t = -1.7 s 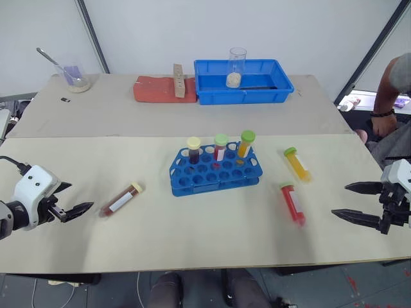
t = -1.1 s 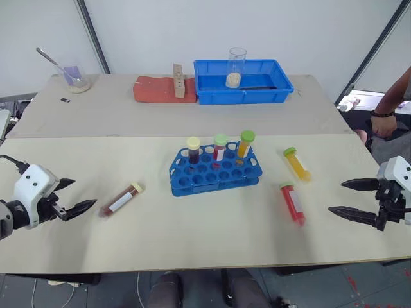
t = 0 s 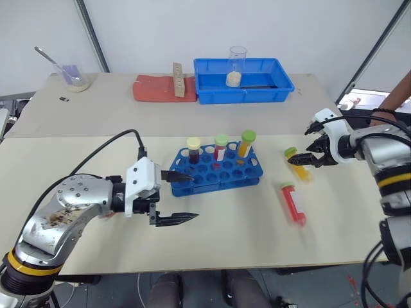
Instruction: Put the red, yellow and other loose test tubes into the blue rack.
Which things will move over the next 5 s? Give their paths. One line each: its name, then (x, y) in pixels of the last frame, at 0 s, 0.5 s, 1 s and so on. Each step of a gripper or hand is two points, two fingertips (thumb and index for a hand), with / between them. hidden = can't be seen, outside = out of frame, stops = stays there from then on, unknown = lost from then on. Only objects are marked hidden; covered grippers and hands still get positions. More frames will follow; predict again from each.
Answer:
yellow test tube with green cap: (298, 165) (298, 162) (298, 158) (273, 152) (251, 152) (245, 153) (249, 152) (251, 155) (252, 160) (253, 164) (253, 164)
left gripper: (194, 178)/(199, 214) (197, 179)/(203, 215) (201, 180)/(207, 216) (197, 171)/(204, 206) (195, 167)/(203, 200) (195, 168)/(205, 200) (197, 163)/(208, 194) (199, 162)/(212, 192) (200, 165)/(212, 195) (198, 180)/(206, 213) (202, 196)/(204, 234)
right gripper: (306, 149)/(287, 161) (301, 150)/(288, 159) (297, 151)/(288, 157) (274, 142)/(264, 148) (254, 142)/(242, 148) (249, 142)/(236, 148) (255, 143)/(242, 146) (258, 148)/(245, 149) (265, 158)/(246, 162) (281, 174)/(260, 181) (294, 185)/(283, 191)
hand on the left: outside outside (386, 125)/(377, 130) (389, 128)/(380, 133) (391, 131)/(381, 136) stops

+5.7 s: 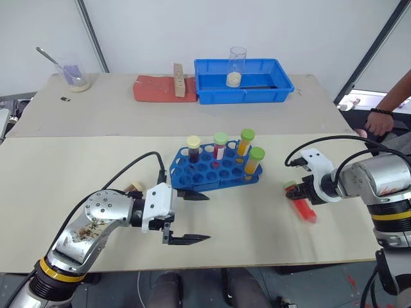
red test tube with green cap: (301, 202) (254, 189) (229, 160) (224, 154) (221, 159) (224, 167) (224, 169) (228, 170) (229, 170) stops
brown test tube with cream cap: (121, 200) (121, 200) (121, 200) (121, 200) (121, 200) (121, 200) (121, 200) (124, 198) (122, 194) (145, 171) (175, 163)
left gripper: (210, 199)/(211, 237) (186, 178)/(193, 212) (179, 174)/(186, 207) (181, 175)/(188, 208) (182, 171)/(189, 204) (175, 167)/(185, 197) (137, 161)/(150, 186) (122, 174)/(132, 195) (128, 182)/(135, 194) (152, 158)/(159, 171) (180, 150)/(188, 162)
right gripper: (293, 188)/(286, 195) (253, 176)/(243, 184) (234, 146)/(218, 152) (231, 140)/(214, 144) (228, 147)/(212, 151) (233, 158)/(208, 170) (225, 168)/(212, 194) (218, 182)/(213, 215) (215, 190)/(213, 225) (234, 194)/(230, 227) (246, 192)/(240, 224)
hand on the left: (390, 131)/(381, 136) (392, 132)/(382, 137) (391, 132)/(382, 137) (390, 131)/(380, 137) (388, 131)/(379, 136) (389, 131)/(379, 137) (389, 131)/(380, 136) (395, 134)/(385, 139) (396, 135)/(387, 140) (401, 138)/(391, 143) (400, 138)/(390, 143)
hand on the right: outside (386, 168)/(390, 179) (385, 168)/(389, 179) (384, 167)/(388, 178) (382, 167)/(387, 178) (383, 167)/(387, 178) (382, 167)/(387, 178) (388, 170)/(392, 182) (391, 170)/(394, 183) (396, 175)/(399, 187) (395, 175)/(398, 187)

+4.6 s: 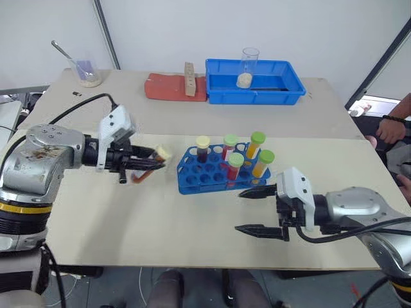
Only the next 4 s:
brown test tube with cream cap: (151, 165) (181, 163) (211, 160) (211, 161) (210, 161) (210, 160) (208, 161) (204, 168) (200, 175)
left gripper: (158, 152)/(165, 165) (185, 150)/(194, 161) (213, 147)/(222, 157) (211, 148)/(222, 157) (206, 151)/(220, 164) (199, 157)/(221, 174) (200, 161)/(220, 171) (197, 165)/(216, 175) (194, 168)/(215, 180)
right gripper: (238, 195)/(234, 228) (248, 191)/(242, 223) (257, 187)/(249, 218) (260, 183)/(250, 213) (262, 180)/(250, 209) (263, 178)/(251, 207) (263, 180)/(251, 208) stops
hand on the right: (397, 176)/(400, 188) (394, 175)/(398, 186) (392, 173)/(396, 185) (392, 174)/(396, 185) (392, 174)/(395, 185) (394, 175)/(398, 187) (395, 175)/(399, 187) outside (395, 160)/(396, 168)

